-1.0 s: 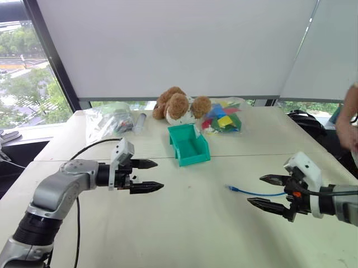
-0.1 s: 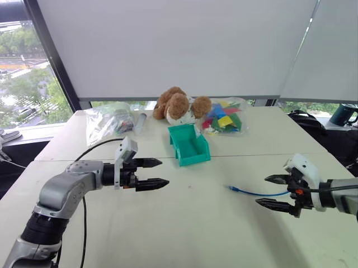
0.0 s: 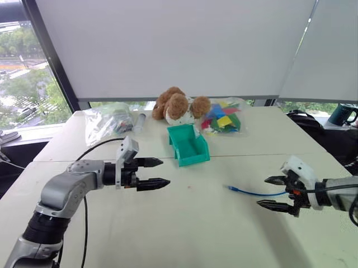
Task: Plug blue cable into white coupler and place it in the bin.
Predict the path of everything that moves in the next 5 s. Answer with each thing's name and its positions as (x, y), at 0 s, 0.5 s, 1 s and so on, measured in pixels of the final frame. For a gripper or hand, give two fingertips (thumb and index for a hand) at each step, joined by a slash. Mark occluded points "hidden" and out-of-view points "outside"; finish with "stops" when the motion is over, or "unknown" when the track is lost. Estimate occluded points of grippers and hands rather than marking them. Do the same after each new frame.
blue cable: (260, 193) (260, 193) (250, 196) (201, 207) (203, 205) (204, 205) (204, 201) (214, 168) (221, 147) (222, 143) (221, 140)
left gripper: (164, 162)/(171, 181) (163, 162)/(170, 182) (161, 161)/(169, 181) (161, 159)/(168, 179) (176, 181)/(180, 205) (176, 193)/(175, 217) (176, 200)/(176, 205) (183, 177)/(183, 180) (187, 162)/(187, 165) (183, 160)/(184, 167) (156, 153)/(165, 174)
right gripper: (264, 181)/(256, 202) (252, 185)/(248, 203) (244, 193)/(244, 196) (195, 206)/(195, 209) (204, 191)/(205, 217) (218, 193)/(214, 220) (220, 189)/(212, 213) (201, 171)/(197, 182) (185, 158)/(183, 161) (189, 158)/(188, 161) (188, 156)/(188, 160)
human hand: outside outside outside outside outside outside outside outside outside (344, 164)/(339, 165) (331, 153)/(325, 154)

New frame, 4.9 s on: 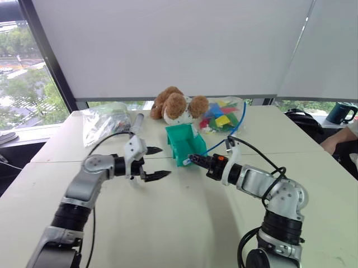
blue cable: (222, 140) (218, 138) (216, 138) (215, 140) (199, 151) (190, 163) (189, 166) (182, 173) (180, 173) (181, 170) (183, 162)
white coupler: (135, 180) (135, 180) (135, 180) (142, 183) (173, 194) (191, 200) (192, 200) (192, 201) (190, 202) (188, 201) (188, 198)
left gripper: (163, 150)/(171, 172) (128, 164)/(141, 181) (129, 172)/(143, 185) (148, 180)/(152, 183) (180, 193)/(182, 199) (200, 202)/(200, 209) (200, 202)/(201, 209) (200, 202)/(201, 209) (198, 203)/(198, 210) (186, 196)/(187, 207) (168, 184)/(171, 201)
right gripper: (189, 156)/(189, 159) (183, 159)/(184, 162) (182, 159)/(183, 162) (185, 163)/(185, 166) (186, 179)/(187, 183) (188, 193)/(189, 196) (189, 193)/(189, 196) (183, 195)/(185, 198) (184, 196)/(185, 200) (184, 194)/(185, 198) (185, 189)/(186, 193)
human hand: (332, 154)/(326, 155) (328, 151)/(321, 151) (329, 151)/(321, 149) (329, 151)/(321, 150) (332, 154)/(326, 154) (335, 156)/(329, 156) (334, 156)/(328, 156) (332, 154)/(325, 154) (323, 154)/(316, 153) stops

